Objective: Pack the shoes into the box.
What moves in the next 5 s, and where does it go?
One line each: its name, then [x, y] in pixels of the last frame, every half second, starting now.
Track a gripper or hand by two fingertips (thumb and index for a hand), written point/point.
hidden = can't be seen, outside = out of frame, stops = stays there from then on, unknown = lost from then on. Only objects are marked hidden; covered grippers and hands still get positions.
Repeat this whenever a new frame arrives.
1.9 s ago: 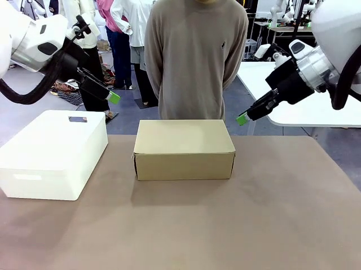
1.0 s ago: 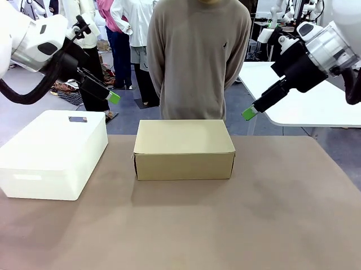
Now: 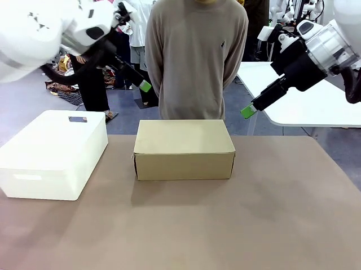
robot's left gripper: [148, 89]/[134, 76] [159, 91]/[150, 83] [160, 98]/[159, 96] [163, 104]/[163, 103] [165, 104]/[165, 104] [169, 101]/[169, 101] [175, 106]/[175, 106] [178, 117]/[178, 117] [182, 124]/[181, 124] [182, 124]/[181, 124] [185, 110]/[184, 110]

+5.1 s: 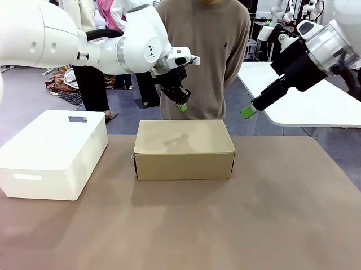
hand on the left: outside outside outside outside outside outside outside outside [144, 132]/[139, 136] [141, 125]/[134, 139] [144, 124]/[135, 138]
hand on the right: outside outside outside outside outside outside outside [227, 134]/[230, 137] [241, 133]/[246, 135] [230, 124]/[237, 139] [220, 123]/[231, 137]
robot's left gripper: [185, 110]/[185, 110] [184, 113]/[184, 113] [184, 113]/[184, 113] [177, 112]/[177, 112] [159, 117]/[159, 117] [143, 119]/[135, 113] [142, 109]/[127, 97] [143, 106]/[128, 93] stops

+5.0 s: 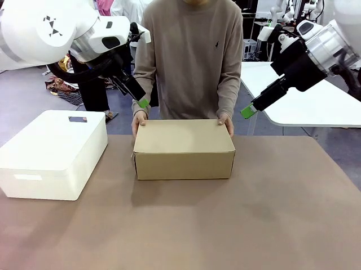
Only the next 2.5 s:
brown cardboard shoe box: [184, 148] [201, 127] [259, 105] [272, 103] [284, 101] [297, 99]
hand on the left: [144, 124]/[135, 138] [159, 103]/[153, 118] [231, 93]/[239, 109] [222, 104]/[225, 116] [212, 116]/[212, 123] [203, 127]/[199, 130]
hand on the right: [220, 123]/[231, 137] [232, 102]/[243, 113] [254, 75]/[265, 78] outside outside outside

